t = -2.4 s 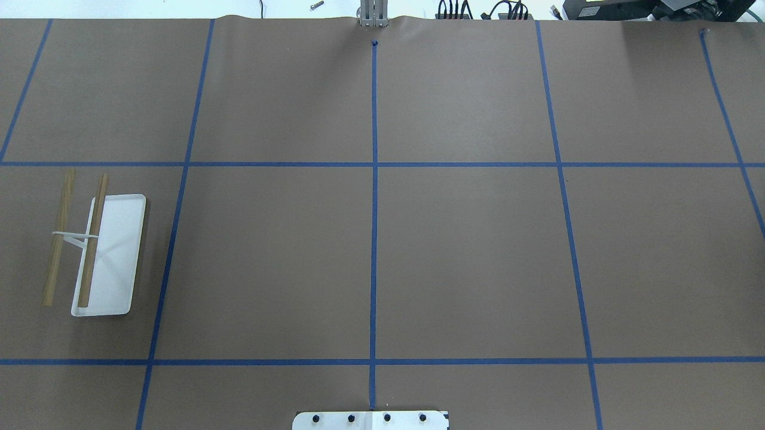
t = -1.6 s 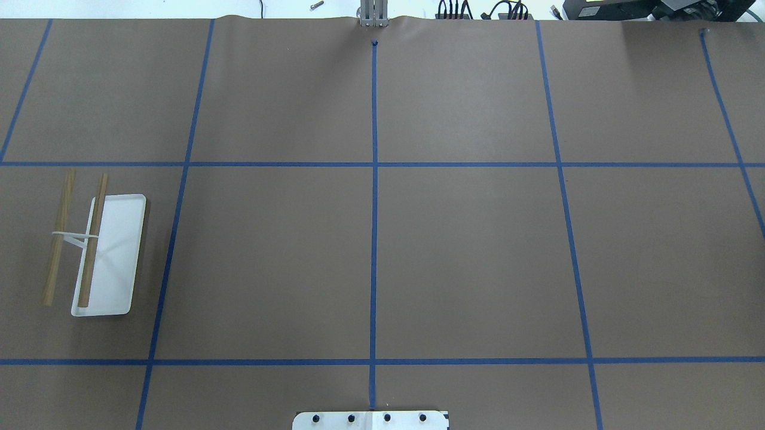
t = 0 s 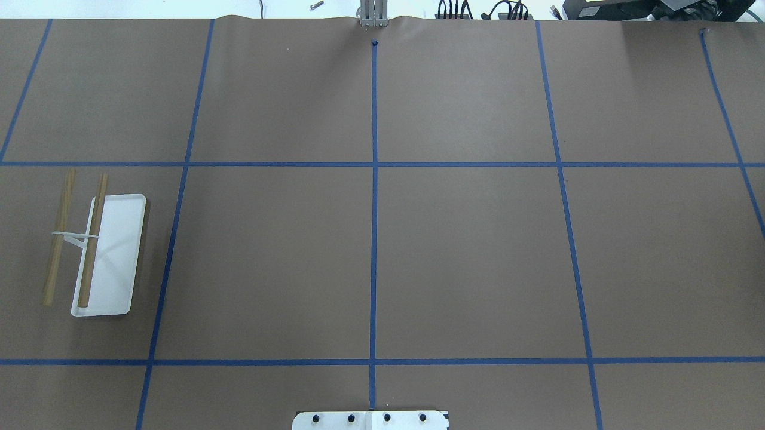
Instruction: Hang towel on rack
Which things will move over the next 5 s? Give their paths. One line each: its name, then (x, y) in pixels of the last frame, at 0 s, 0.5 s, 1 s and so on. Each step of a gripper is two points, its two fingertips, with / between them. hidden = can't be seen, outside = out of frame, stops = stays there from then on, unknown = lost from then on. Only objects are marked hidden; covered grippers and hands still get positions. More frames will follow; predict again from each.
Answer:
grey and blue towel: hidden hidden hidden (618, 102) (531, 142) (472, 161) (460, 164) (455, 165) stops
robot's left gripper: outside outside outside (80, 83)/(126, 75) (204, 85)/(249, 63) (307, 90)/(350, 54) (381, 126)/(424, 86) (405, 150)/(445, 115) (416, 150)/(452, 119) (427, 144)/(449, 125) (435, 135)/(438, 132)
robot's right gripper: outside outside outside (655, 70)/(656, 70) (555, 114)/(556, 113) (489, 136)/(490, 136) (470, 137)/(471, 137) stops

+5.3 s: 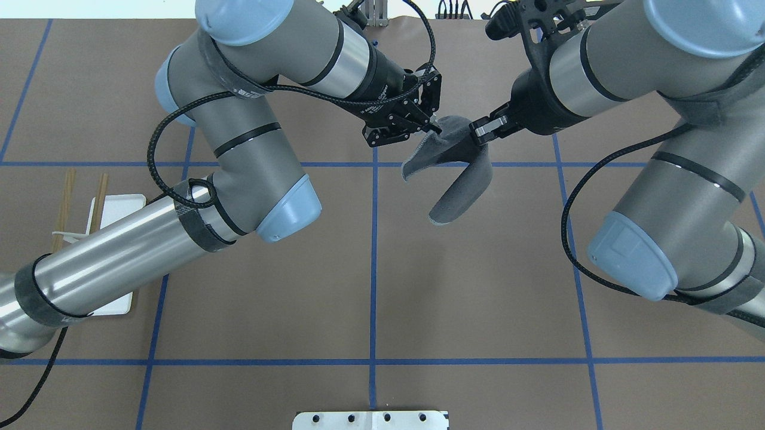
grey and blue towel: (454, 166) (389, 149) (321, 157) (240, 169) (155, 182) (91, 213) (80, 228) (70, 223) (69, 220) (87, 221) (87, 221)
robot's left gripper: (436, 131)/(436, 131) (419, 115)/(419, 115) (324, 109)/(324, 109) (226, 117)/(227, 117) (127, 140)/(128, 140) (48, 170)/(48, 170) outside outside outside outside outside
robot's right gripper: (473, 139)/(474, 139) (478, 148)/(503, 138) (550, 118)/(598, 115) (629, 119)/(678, 115) (732, 118)/outside outside outside outside outside outside outside

